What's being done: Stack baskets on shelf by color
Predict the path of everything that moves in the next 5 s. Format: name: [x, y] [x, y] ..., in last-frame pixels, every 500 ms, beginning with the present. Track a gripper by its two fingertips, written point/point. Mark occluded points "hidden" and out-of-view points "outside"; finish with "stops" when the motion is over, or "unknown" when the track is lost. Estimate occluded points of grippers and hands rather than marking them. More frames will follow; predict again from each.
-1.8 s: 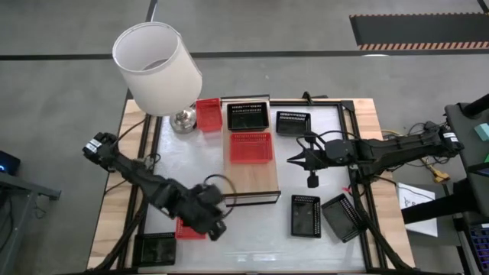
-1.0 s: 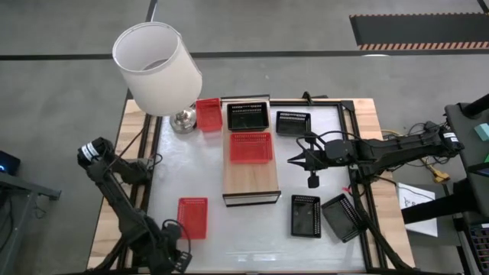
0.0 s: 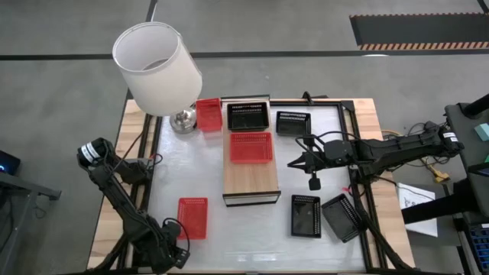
black plastic basket: [155, 250] [155, 250] [158, 244] [164, 247] [186, 227] [216, 188] [227, 180] [231, 181] [230, 177] [228, 173] [236, 174]
red plastic basket: [192, 218] [192, 218] [201, 219] stops
robot's left gripper: [166, 257]/[175, 262] [169, 256]/[174, 259] [169, 256]/[169, 256] [167, 264]/[167, 264] [184, 260]/[184, 260] [217, 199]/[217, 199] [230, 193]/[230, 193] [239, 196]/[239, 196] [241, 192]/[245, 194] [200, 187]/[203, 191] [192, 163]/[194, 165]

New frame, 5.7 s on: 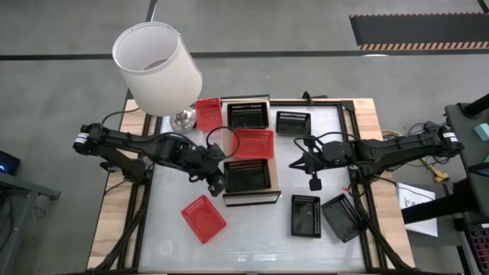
robot's left gripper: [224, 176]/[224, 176] [222, 175]/[222, 175] [228, 171]/[228, 171] [225, 151]/[225, 151] [225, 145]/[225, 145] [228, 149]/[228, 149] [230, 150]/[230, 150] [224, 153]/[224, 153] [233, 165]/[233, 165] [235, 173]/[235, 173] [221, 162]/[221, 162]
robot's right gripper: [289, 167]/[289, 167] [289, 167]/[289, 167] [289, 166]/[289, 166] [286, 146]/[286, 146] [273, 137]/[273, 137] [268, 136]/[268, 136] [269, 136]/[269, 136] [277, 137]/[277, 137] [296, 134]/[296, 134] [295, 134]/[295, 131] [290, 134]/[292, 127]

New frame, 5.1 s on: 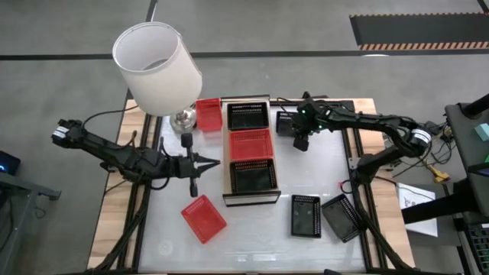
black plastic basket: [293, 124] [297, 121] [300, 117] [294, 130] [275, 158] [258, 170] [253, 171] [251, 174] stops
robot's right gripper: [291, 134]/[293, 127] [293, 134]/[293, 133] [301, 122]/[301, 122] [295, 144]/[295, 144] [275, 182]/[275, 182] [259, 186]/[259, 186] [256, 184]/[256, 184] [254, 189]/[254, 189] [254, 189]/[254, 187] [260, 189]/[260, 182] [284, 205]/[285, 200]

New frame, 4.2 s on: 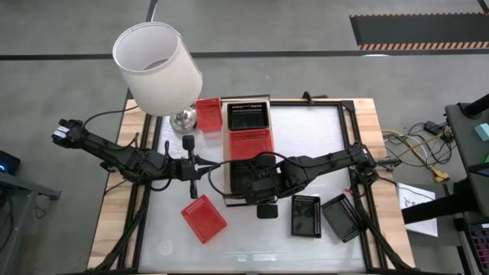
black plastic basket: [306, 216] [306, 216] [306, 216] [306, 216] [306, 216] [306, 216] [306, 216] [305, 215] [305, 214] [305, 205] [305, 169]
robot's right gripper: [256, 190]/[256, 186] [272, 190]/[272, 185] [293, 215]/[296, 208] [318, 229]/[326, 224] [307, 233]/[315, 229] [301, 232]/[310, 229] [290, 221]/[297, 216] [287, 225]/[294, 221] [290, 225]/[291, 224] [296, 221]/[296, 221] [305, 191]/[305, 191]

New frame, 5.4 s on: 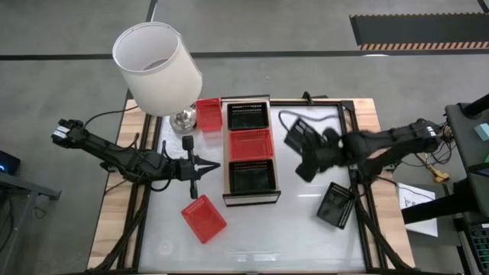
black plastic basket: [306, 141] [270, 121] [252, 112] [248, 111] stops
robot's left gripper: [220, 164]/[220, 164] [220, 164]/[220, 164] [220, 164]/[220, 164] [220, 164]/[220, 164] [220, 164]/[220, 164] [220, 164]/[220, 164] [220, 164]/[220, 164] [220, 161]/[220, 161] [227, 160]/[227, 160] [223, 144]/[223, 144] [207, 135]/[207, 135]
robot's right gripper: [302, 155]/[303, 154] [278, 129]/[278, 128] [256, 121]/[256, 121] [254, 120]/[254, 120] [252, 122]/[252, 122] [252, 124]/[252, 119] [260, 128]/[260, 122] [267, 161]/[266, 159] [280, 165]/[280, 164] [290, 167]/[290, 165] [290, 168]/[289, 167]

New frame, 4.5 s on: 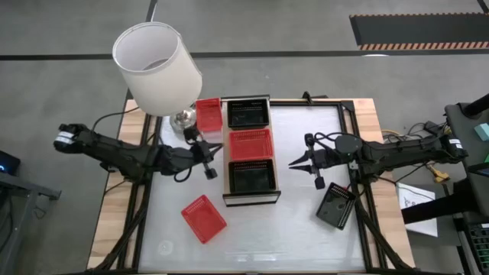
red plastic basket: [209, 115] [209, 115] [209, 115] [209, 115] [209, 115] [208, 116] [206, 116] [204, 122] [206, 137] [214, 156] [224, 168]
robot's left gripper: [223, 144]/[223, 144] [207, 135]/[207, 135] [208, 126]/[208, 126] [207, 124]/[208, 127] [209, 125]/[210, 132] [209, 129]/[209, 130] [209, 131]/[209, 131] [205, 139]/[205, 139] [200, 150]/[200, 150] [206, 177]/[206, 177] [213, 186]/[213, 186]
robot's right gripper: [290, 167]/[290, 165] [290, 168]/[289, 167] [290, 168]/[289, 167] [290, 168]/[289, 167] [290, 169]/[289, 167] [290, 169]/[289, 167] [290, 169]/[289, 167] [290, 169]/[289, 167] [291, 166]/[289, 159] [274, 166]/[269, 155] [250, 173]/[242, 163]

